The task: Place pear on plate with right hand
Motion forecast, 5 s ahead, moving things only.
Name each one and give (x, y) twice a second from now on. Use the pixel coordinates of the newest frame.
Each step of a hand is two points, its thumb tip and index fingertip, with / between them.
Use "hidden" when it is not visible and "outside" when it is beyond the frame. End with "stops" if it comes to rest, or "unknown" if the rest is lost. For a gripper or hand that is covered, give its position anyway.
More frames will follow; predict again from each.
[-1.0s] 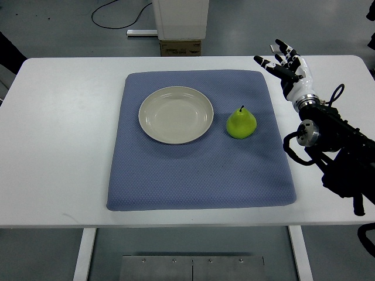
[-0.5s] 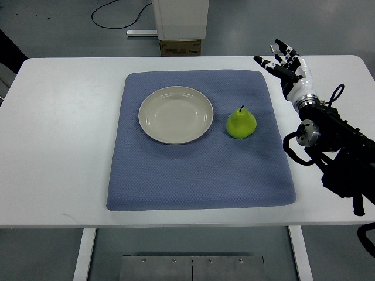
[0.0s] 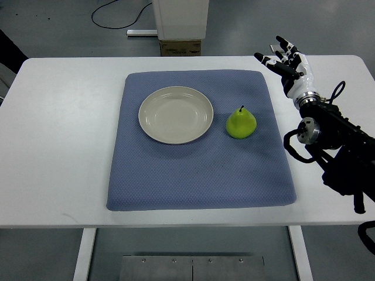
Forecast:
black and white robot hand: (255, 54)/(277, 37) (253, 54)/(275, 36) (255, 52)/(276, 33) (252, 54)/(273, 32) (234, 75)/(249, 42) (222, 106)/(231, 69) (222, 114)/(231, 79) (223, 122)/(232, 88) (225, 125)/(235, 93) (227, 131)/(238, 100) (228, 124)/(237, 100)

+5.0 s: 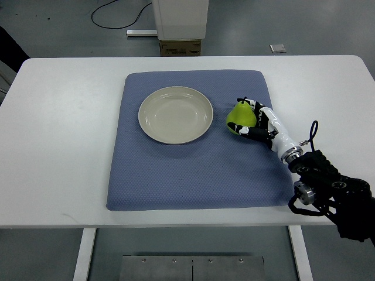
green pear: (241, 119) (220, 104) (196, 91) (189, 95) (190, 107) (191, 119) (193, 121) stops
black and white robot hand: (228, 124)/(237, 100) (206, 110)/(214, 84) (182, 98)/(189, 70) (175, 101)/(182, 71) (176, 111)/(182, 78) (177, 121)/(183, 86) (177, 122)/(182, 87) (183, 119)/(189, 83) (207, 105)/(216, 71) (238, 88)/(252, 61) (264, 73)/(284, 56)

